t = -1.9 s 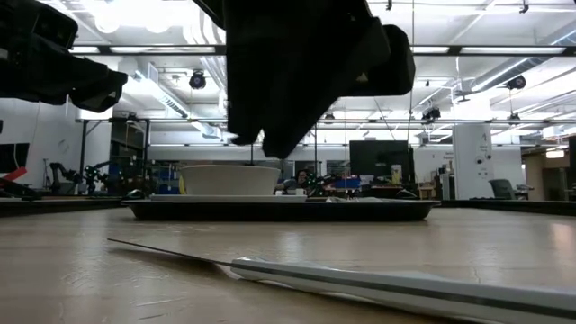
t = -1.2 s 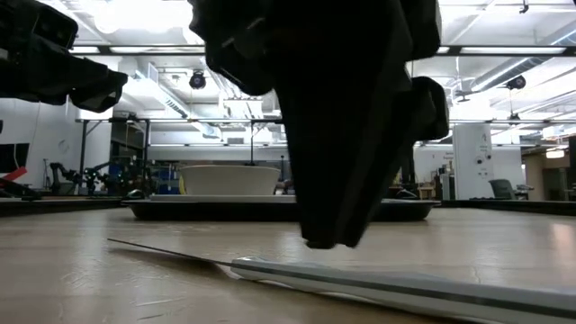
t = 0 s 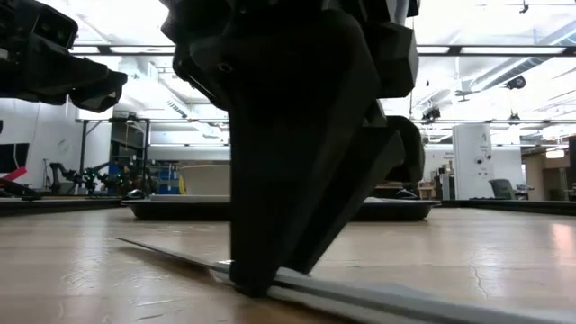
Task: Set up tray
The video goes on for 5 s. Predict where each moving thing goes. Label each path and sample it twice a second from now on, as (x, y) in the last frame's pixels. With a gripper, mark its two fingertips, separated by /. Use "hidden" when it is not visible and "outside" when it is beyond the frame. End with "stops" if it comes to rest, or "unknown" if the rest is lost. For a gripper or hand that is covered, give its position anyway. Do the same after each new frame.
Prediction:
white-handled knife: (347, 292) (331, 289) (346, 290) (369, 262) (335, 192) (350, 157) (381, 161) (406, 173) (392, 181) (385, 191) (385, 195)
robot's right gripper: (253, 299)/(271, 300) outside (272, 292)/(274, 292) (294, 255)/(295, 255) (278, 194)/(279, 194) (317, 155)/(318, 155) (358, 167)/(359, 167) (392, 175)/(392, 175) (383, 180)/(383, 180) (376, 189)/(377, 189) (387, 198)/(388, 198)

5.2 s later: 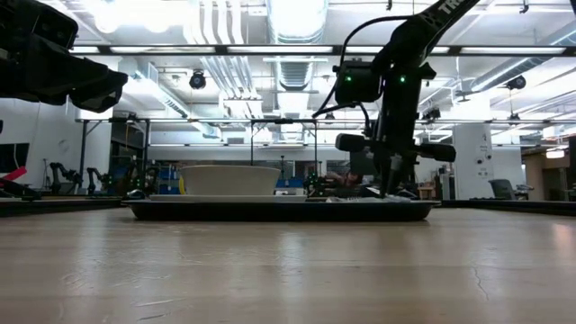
robot's right gripper: (385, 197)/(386, 197) (380, 196)/(380, 196) (382, 202)/(382, 202) (380, 202)/(380, 202) (382, 204)/(383, 204) (380, 218)/(380, 218) (375, 215)/(376, 215) (375, 214)/(375, 214) (373, 211)/(376, 211) (370, 207)/(378, 209) (365, 195)/(373, 197)

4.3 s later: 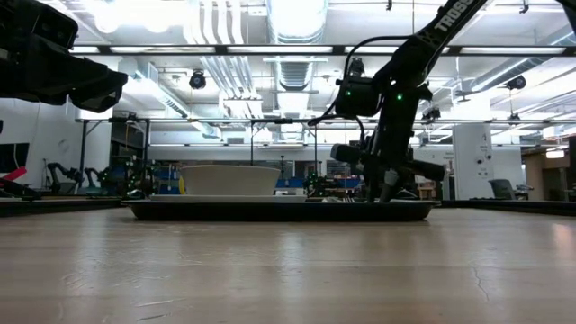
robot's right gripper: (371, 210)/(378, 211) (367, 198)/(375, 200) (365, 195)/(373, 197) (319, 169)/(324, 171) (259, 90)/(261, 92) (260, 52)/(262, 56) (270, 46)/(272, 50) (344, 6)/(343, 12) outside outside outside

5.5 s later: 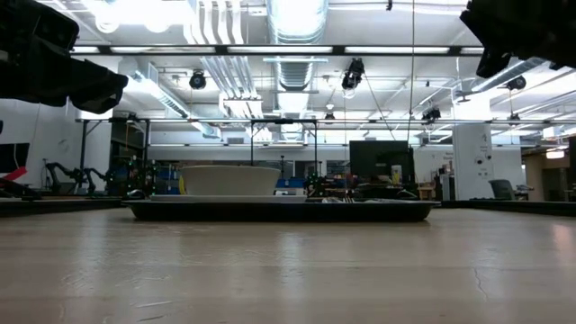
robot's right gripper: (464, 6)/(458, 13) (461, 55)/(456, 59) (461, 84)/(455, 87) stops

